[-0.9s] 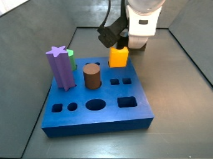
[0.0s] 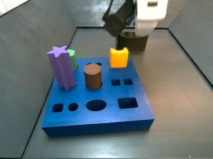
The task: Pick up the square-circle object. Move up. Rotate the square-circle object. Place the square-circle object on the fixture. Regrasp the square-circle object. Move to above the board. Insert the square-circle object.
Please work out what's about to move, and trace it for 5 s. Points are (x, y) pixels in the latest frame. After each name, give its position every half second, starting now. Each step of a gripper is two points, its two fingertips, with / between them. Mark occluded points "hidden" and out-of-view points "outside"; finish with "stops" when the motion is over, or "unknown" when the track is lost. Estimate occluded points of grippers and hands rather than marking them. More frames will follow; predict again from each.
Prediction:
light blue square-circle peg: (136, 20) hidden hidden hidden hidden (98, 1) (94, 3) (94, 4) (100, 6) (103, 11) (102, 22)
gripper: (137, 18)/(136, 8) outside outside outside outside outside outside outside outside outside outside

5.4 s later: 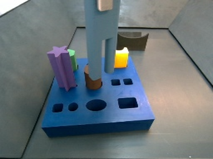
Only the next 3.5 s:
light blue square-circle peg: (102, 31) (79, 45) (59, 60) (55, 71) (55, 76) (53, 81) (54, 88) (55, 93)
blue board with holes: (98, 95) (98, 95) (98, 95) (98, 95) (97, 95) (96, 96) (95, 98) (95, 99)
gripper: (109, 11)/(94, 6) (83, 32)/(77, 23) (52, 55)/(56, 42) (45, 69)/(52, 54) (46, 71)/(53, 57) (43, 73)/(50, 60) (45, 86)/(52, 73) (47, 96)/(53, 82)

